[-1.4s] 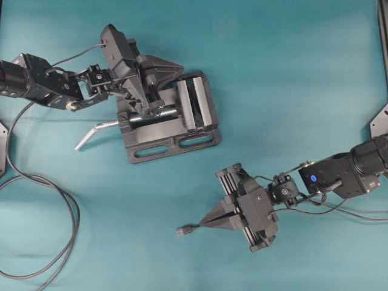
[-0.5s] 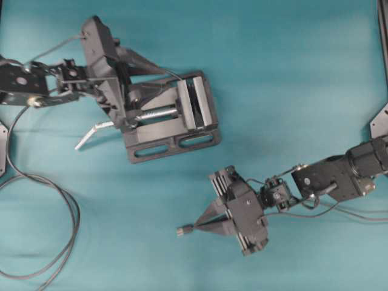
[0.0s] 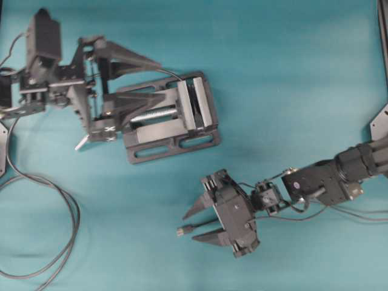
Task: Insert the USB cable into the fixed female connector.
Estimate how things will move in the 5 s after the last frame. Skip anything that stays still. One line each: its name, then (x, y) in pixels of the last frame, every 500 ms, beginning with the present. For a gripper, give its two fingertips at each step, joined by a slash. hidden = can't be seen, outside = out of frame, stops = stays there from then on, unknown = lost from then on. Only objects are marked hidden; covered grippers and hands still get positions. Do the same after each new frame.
black USB cable plug: (185, 230) (185, 229) (185, 229) (184, 228) (184, 224) (184, 215) (184, 206) (187, 198) (202, 176) (218, 176) (217, 169)
left gripper: (161, 65)/(166, 97) (131, 80)/(132, 111) (100, 95)/(99, 126) (70, 109)/(67, 140) (70, 110)/(67, 142) (70, 112)/(66, 143) (70, 113)/(66, 144) (70, 116)/(65, 147) (66, 116)/(62, 147) (65, 121)/(59, 153) (63, 138)/(56, 168)
right gripper: (182, 219)/(192, 238) (183, 221)/(190, 236) (183, 223)/(189, 233) (184, 225)/(187, 231) (184, 221)/(186, 227) (185, 211)/(186, 218) (186, 202)/(187, 210) (189, 196)/(189, 203) (205, 174)/(202, 180) (221, 176)/(216, 180) (221, 170)/(215, 174)

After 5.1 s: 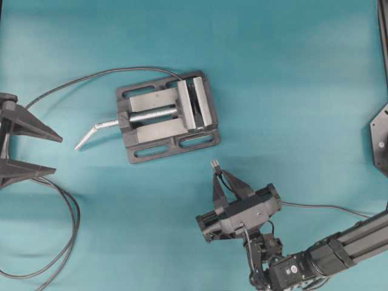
black USB cable plug: (217, 168) (214, 164) (211, 160) (207, 156) (204, 145) (203, 141) (203, 137) (202, 135) stops
right gripper: (221, 169)/(215, 173) (218, 165)/(211, 169) (214, 161)/(207, 164) (211, 158)/(204, 160) (208, 148)/(201, 150) (207, 144)/(200, 146) (207, 140)/(200, 142) (206, 137)/(199, 139) stops

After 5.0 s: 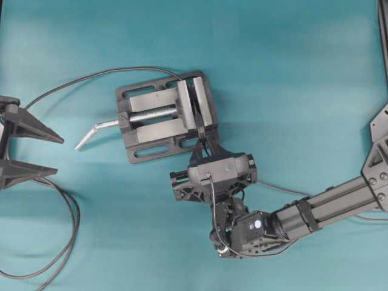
right gripper: (206, 136)/(199, 138) (206, 134)/(198, 136) (205, 132)/(198, 134) (205, 131)/(198, 132) (205, 130)/(198, 132) (205, 130)/(198, 131) (204, 128)/(197, 130) stops

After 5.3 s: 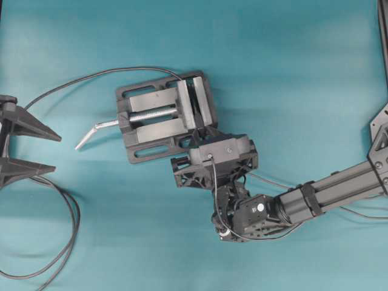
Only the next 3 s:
right gripper: (206, 126)/(196, 129) (214, 141)/(202, 144) (213, 153)/(202, 158) (219, 154)/(207, 160) (228, 153)/(214, 161) (242, 147)/(228, 159) (257, 140)/(242, 157)

